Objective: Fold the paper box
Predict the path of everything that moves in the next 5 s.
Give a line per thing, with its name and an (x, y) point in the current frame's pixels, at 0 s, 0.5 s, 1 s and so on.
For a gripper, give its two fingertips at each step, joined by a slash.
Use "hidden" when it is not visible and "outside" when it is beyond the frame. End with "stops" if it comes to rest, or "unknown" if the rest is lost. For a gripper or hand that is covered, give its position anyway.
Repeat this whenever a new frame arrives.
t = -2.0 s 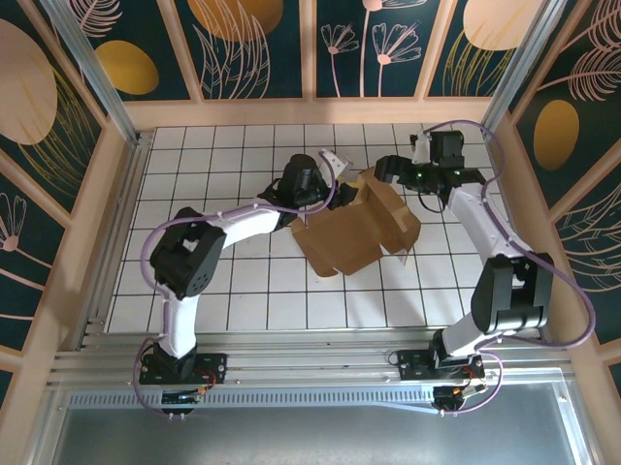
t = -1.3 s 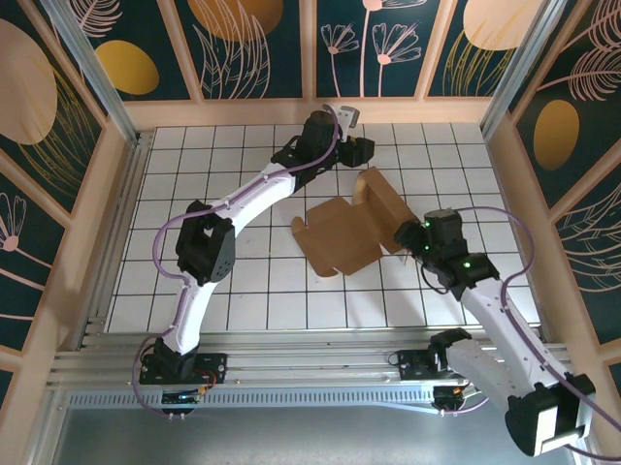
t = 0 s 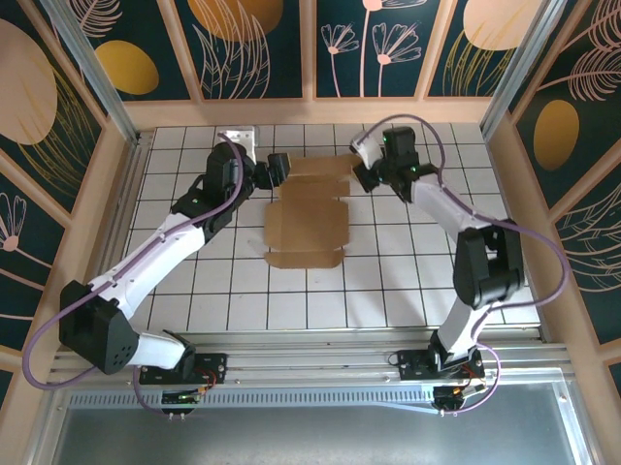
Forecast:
brown cardboard box: (310, 208) (303, 211) (296, 213) stops
robot's left gripper: (255, 156)/(282, 156) (244, 173)/(270, 168) (232, 168)/(258, 162) (240, 169)/(263, 163) (254, 175)/(271, 169) stops
robot's right gripper: (356, 169)/(357, 168) (335, 179)/(336, 178) (338, 168)/(353, 158) (308, 148)/(334, 162) (305, 161)/(324, 171) (302, 163)/(311, 169) (300, 162)/(307, 167) (320, 168)/(335, 177) (317, 212)/(331, 220) (314, 199)/(327, 206) (320, 194)/(338, 203)

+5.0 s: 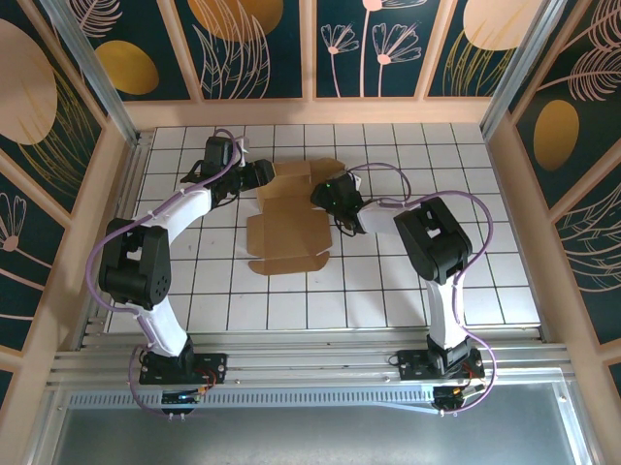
robot's right gripper: (320, 194)/(338, 203) (313, 197)/(323, 202) (305, 197)/(314, 198) (296, 197)/(305, 197) (303, 202)/(316, 201) (336, 156)/(357, 154) (328, 176)/(336, 175) (319, 185)/(329, 186) (325, 187)/(326, 187) (320, 187)/(320, 188) (308, 204)/(308, 204)

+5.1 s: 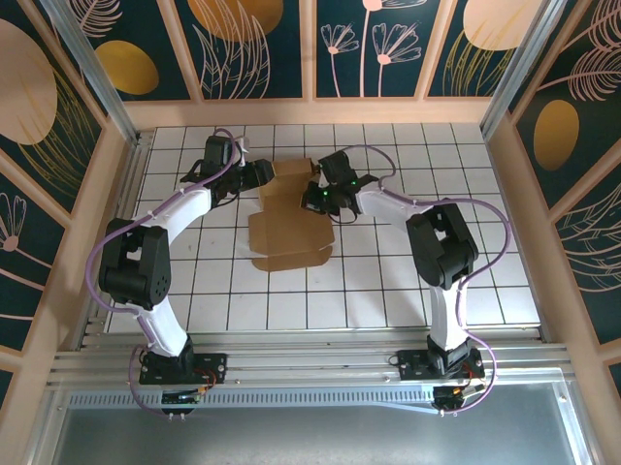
brown cardboard box: (290, 215) (290, 215) (290, 215) (291, 215) (295, 214) (297, 212) (296, 210) (296, 211) (296, 214) (312, 213) (321, 202)
robot's left gripper: (255, 176)/(271, 171) (255, 176)/(271, 171) (256, 176)/(271, 171) (256, 176)/(271, 171) (256, 176)/(271, 172) (256, 176)/(271, 171) (255, 176)/(270, 171) (256, 176)/(271, 171) (253, 167)/(274, 161) (226, 143)/(252, 140) (232, 155)/(258, 150)
robot's right gripper: (304, 205)/(305, 206) (300, 198)/(311, 199) (338, 184)/(359, 175) (313, 184)/(325, 169) (301, 176)/(310, 165) (303, 169)/(308, 165) (306, 170)/(306, 170) (303, 177)/(308, 175) (310, 184)/(310, 184) (350, 197)/(351, 198) (358, 221)/(361, 231)

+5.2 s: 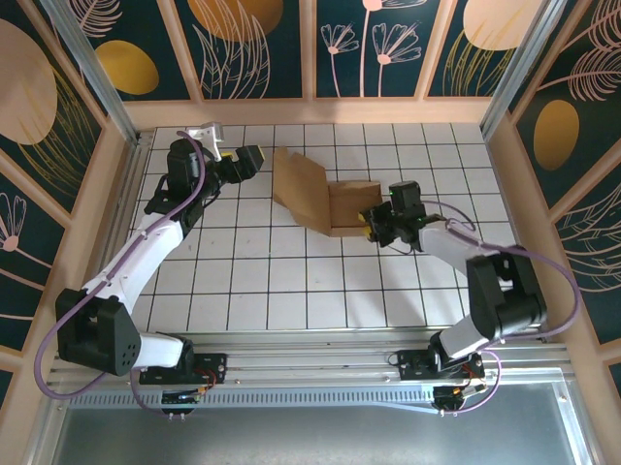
brown cardboard box: (324, 198) (326, 198) (325, 193) (324, 188) (325, 185) (332, 191) (339, 196) (338, 196) (338, 196) (332, 193) (339, 194)
robot's left gripper: (233, 155)/(258, 150) (277, 173)/(299, 179) (291, 225)/(309, 249) (281, 225)/(303, 248) (259, 213)/(291, 221) (254, 210)/(288, 212) (275, 187)/(301, 192) (293, 174)/(311, 178) (303, 169)/(313, 172) (303, 173)/(309, 176) (277, 156)/(296, 164)
robot's right gripper: (361, 218)/(364, 228) (345, 156)/(361, 149) (344, 189)/(350, 171) (348, 186)/(348, 186) (358, 206)/(359, 205) (358, 228)/(364, 229) (376, 177)/(399, 182) (376, 172)/(388, 175) (374, 174)/(376, 175) (361, 170)/(361, 170) (368, 166)/(369, 165)

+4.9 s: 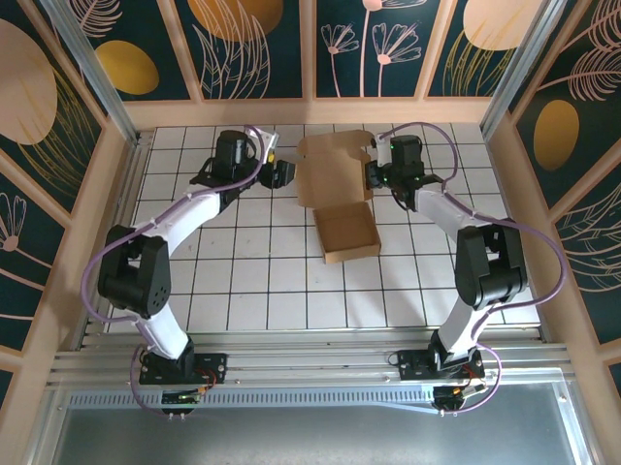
brown cardboard box: (339, 194) (340, 193) (340, 189) (342, 196) (339, 202) (333, 210) (328, 216) (326, 221) stops
robot's left gripper: (272, 158)/(292, 166) (294, 176)/(306, 180) (304, 174)/(305, 174) (310, 178)/(310, 180) (307, 175)/(313, 188) (271, 177)/(284, 184) (267, 173)/(276, 170) (285, 205)/(289, 203) (297, 209)/(300, 209) (281, 211)/(288, 210) (268, 215)/(277, 214)
robot's right gripper: (368, 168)/(369, 168) (368, 166)/(368, 166) (365, 156)/(382, 150) (351, 157)/(360, 136) (348, 164)/(349, 158) (345, 177)/(346, 175) (343, 183)/(343, 181) (335, 189)/(335, 187) (333, 193)/(333, 191) (333, 207)/(334, 194) (355, 193)/(382, 170)

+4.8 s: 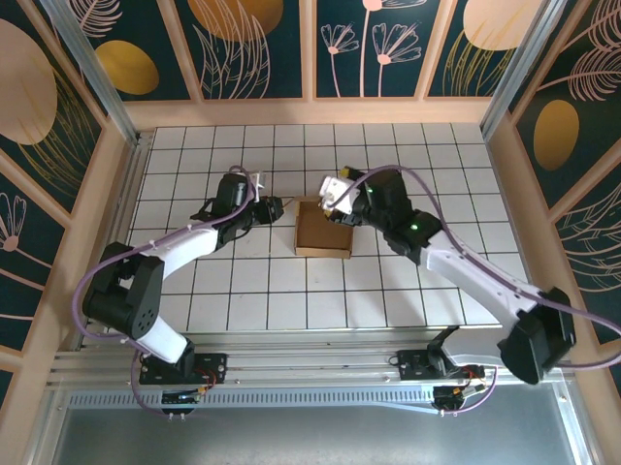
brown cardboard box: (324, 225) (324, 225) (324, 225) (324, 225) (325, 220) (326, 216) (322, 210) (321, 209) (319, 209) stops
robot's left gripper: (274, 206)/(281, 205) (262, 199)/(275, 204) (260, 210)/(274, 211) (283, 231)/(293, 231) (295, 239)/(302, 239) (297, 234)/(302, 234) (291, 229)/(298, 230) (292, 230)/(299, 231) (292, 228)/(301, 229) (279, 221)/(292, 224) (260, 211)/(276, 215)
robot's right gripper: (328, 204)/(339, 177) (378, 221)/(400, 203) (365, 218)/(378, 204) (358, 212)/(366, 205) (356, 209)/(361, 204) (355, 197)/(359, 195) (348, 196)/(352, 195) (346, 195)/(351, 196) (340, 214)/(346, 214) (340, 207)/(346, 207) (341, 203)/(352, 203)

